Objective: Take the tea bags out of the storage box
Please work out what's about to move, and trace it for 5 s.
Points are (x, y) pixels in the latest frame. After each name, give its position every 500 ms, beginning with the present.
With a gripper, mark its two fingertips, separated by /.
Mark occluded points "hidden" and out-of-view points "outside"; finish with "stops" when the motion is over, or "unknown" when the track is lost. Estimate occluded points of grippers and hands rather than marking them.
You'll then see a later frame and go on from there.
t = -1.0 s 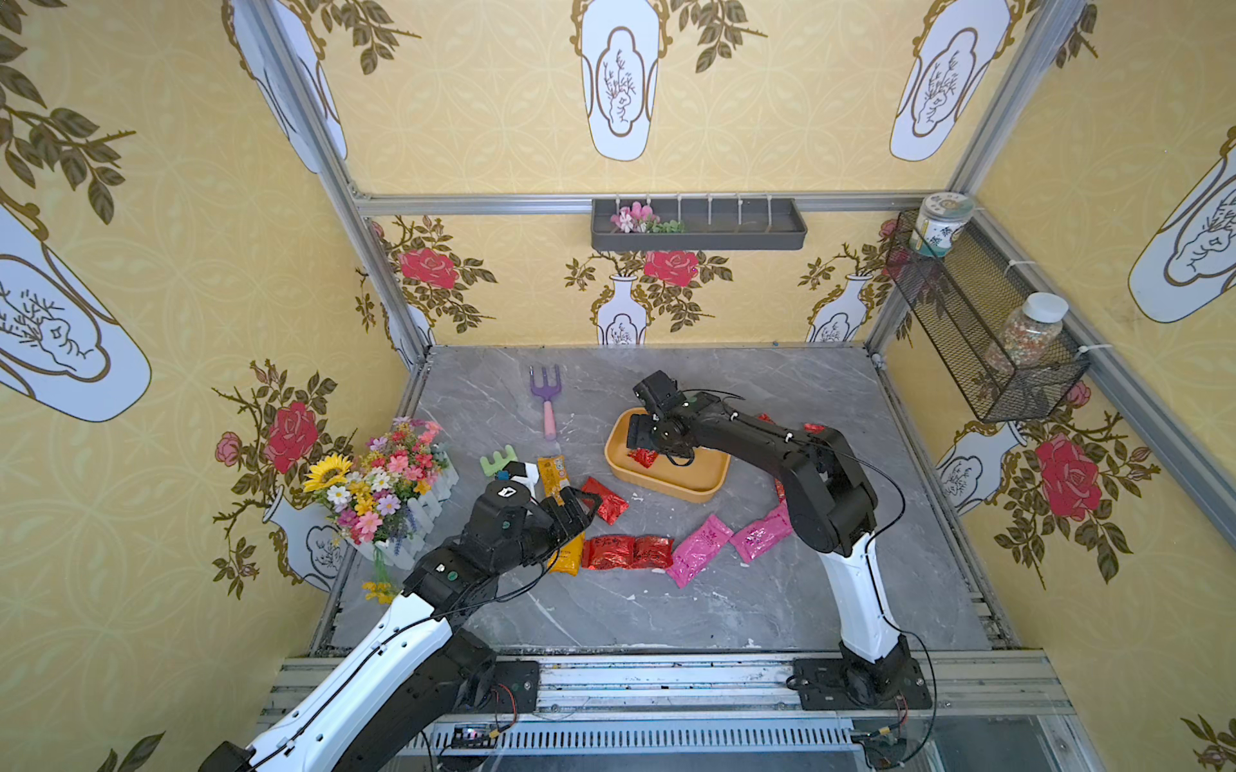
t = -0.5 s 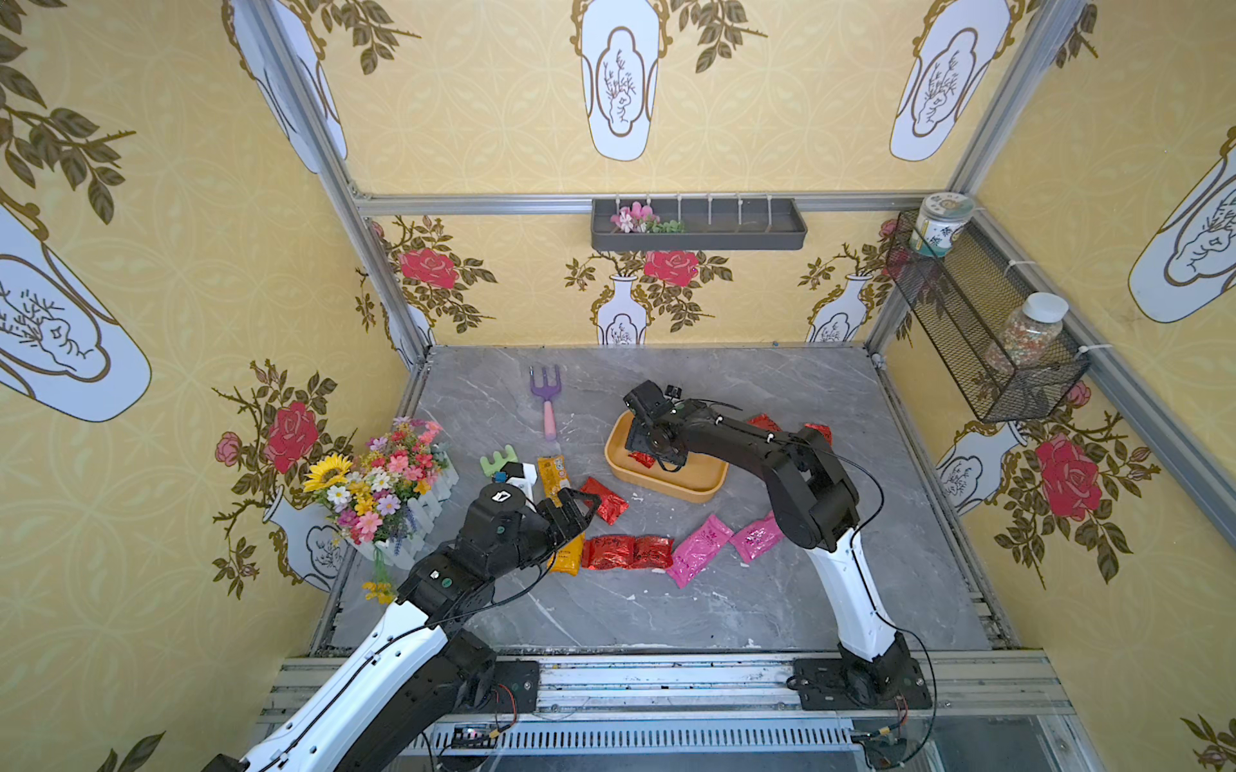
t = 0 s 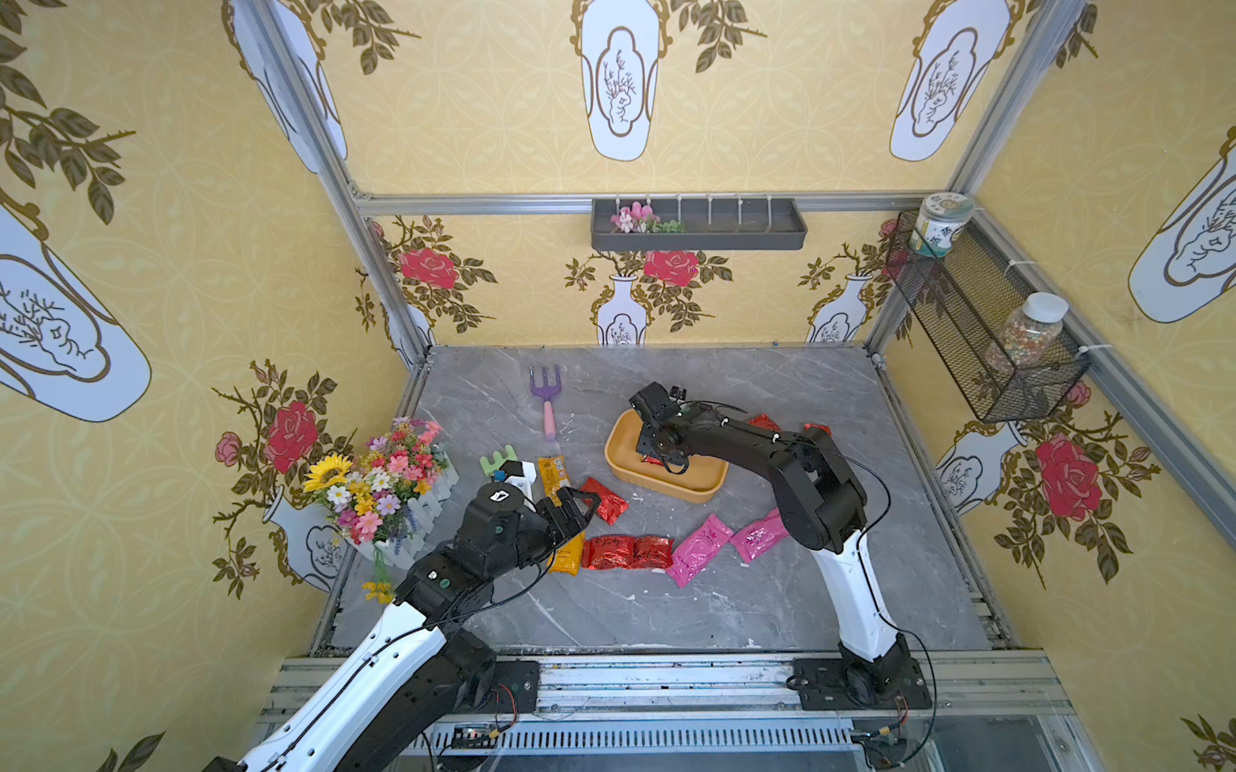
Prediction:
small red tea bag: (651, 455) (661, 442) (731, 455) (757, 479) stops
robot's left gripper: (569, 522)/(599, 498) (574, 509)/(605, 486) (587, 490)/(619, 468) (590, 486)/(621, 465) (594, 472)/(626, 450) (543, 390)/(589, 379) (461, 455)/(512, 438) (433, 481)/(481, 459) stops
robot's right gripper: (646, 443)/(668, 450) (651, 425)/(671, 430) (732, 438)/(752, 443) (749, 476)/(771, 481) (745, 471)/(772, 476) (766, 399)/(815, 409) (785, 421)/(837, 421) (797, 454)/(847, 455) (796, 471)/(845, 474) stops

